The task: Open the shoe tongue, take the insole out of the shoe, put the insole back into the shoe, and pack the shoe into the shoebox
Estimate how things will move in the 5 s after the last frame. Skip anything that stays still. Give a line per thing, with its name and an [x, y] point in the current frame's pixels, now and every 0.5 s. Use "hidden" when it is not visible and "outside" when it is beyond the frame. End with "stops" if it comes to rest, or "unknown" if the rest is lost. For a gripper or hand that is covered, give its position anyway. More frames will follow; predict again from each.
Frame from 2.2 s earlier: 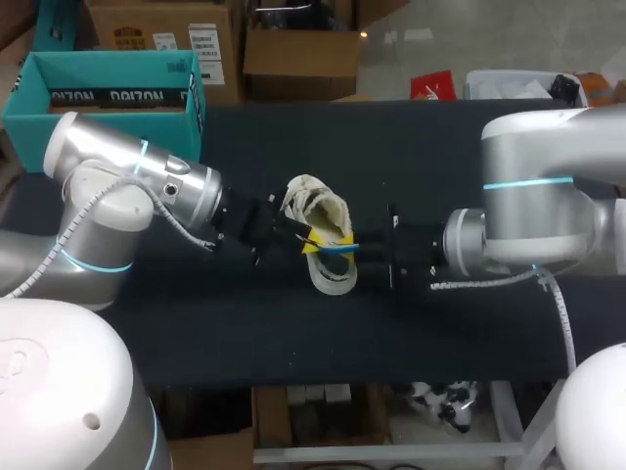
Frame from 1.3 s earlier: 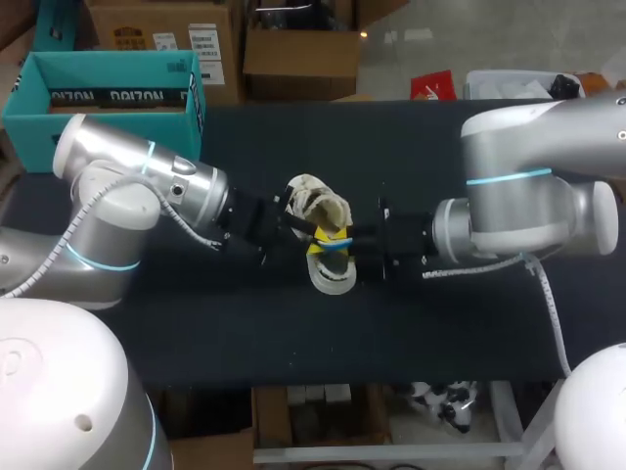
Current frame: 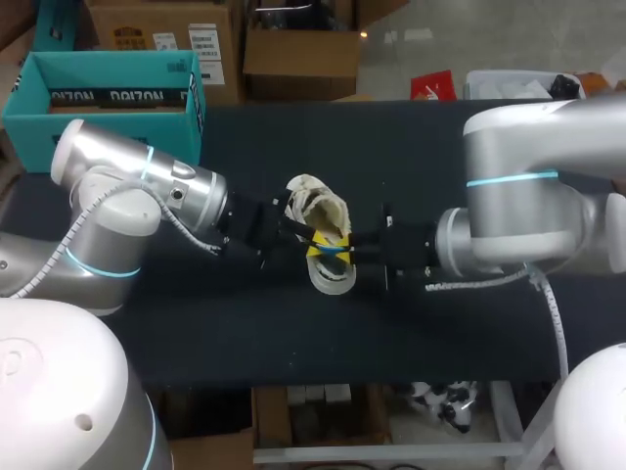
robot's left gripper: [321, 244] [317, 239] [315, 239] [297, 229] [288, 222] [284, 212] [281, 203] [280, 206] [281, 209] [280, 214] [284, 219]
robot's right gripper: [343, 253] [338, 248] [337, 250] [345, 255] [345, 260] [338, 254] [332, 257] [331, 253] [351, 234] [375, 221] [398, 204]

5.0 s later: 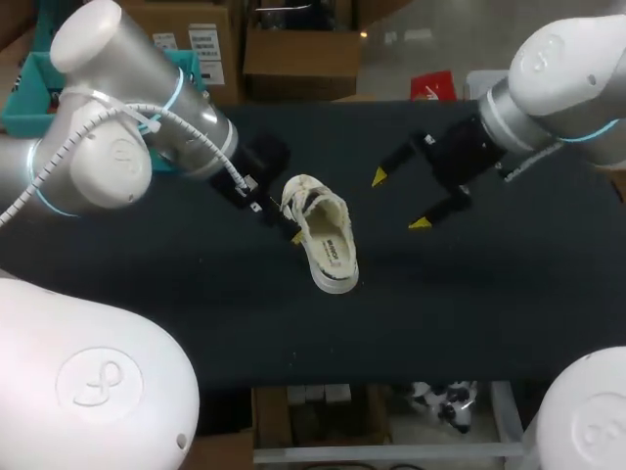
black and white sneaker: [322, 233] [322, 233] [322, 233] [322, 233] [322, 233] [322, 233] [322, 233] [322, 233] [321, 227] [324, 195] [312, 130]
white and blue insole: [323, 238] [323, 238] [323, 238] [323, 238] [323, 238] [323, 238] [323, 238] [323, 238] [322, 231] [323, 200] [310, 137]
robot's left gripper: [284, 219] [294, 216] [300, 225] [303, 225] [305, 226] [309, 229] [310, 229] [307, 224] [307, 221] [312, 186] [299, 109]
robot's right gripper: [398, 204] [411, 189] [434, 184] [438, 179] [429, 173] [458, 179] [465, 185] [465, 185] [474, 180] [496, 178] [497, 178]

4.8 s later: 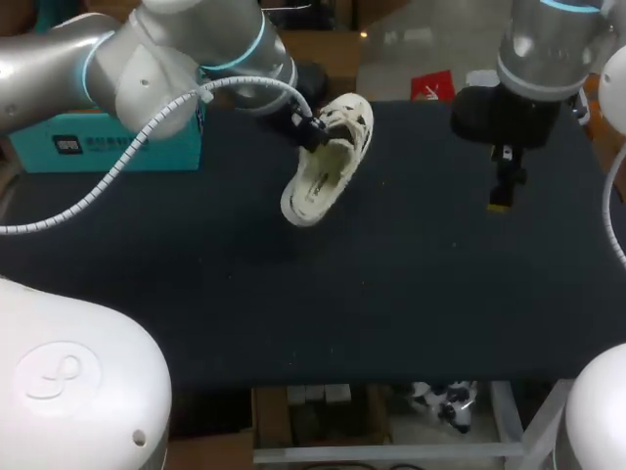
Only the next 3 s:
black and white sneaker: [330, 160] [285, 86] [195, 41] [133, 41] [91, 66] [96, 82] [116, 103]
white and blue insole: [328, 165] [284, 95] [194, 50] [133, 50] [92, 74] [97, 91] [117, 111]
robot's left gripper: [312, 146] [263, 57] [173, 5] [109, 12] [64, 36] [71, 58] [96, 81]

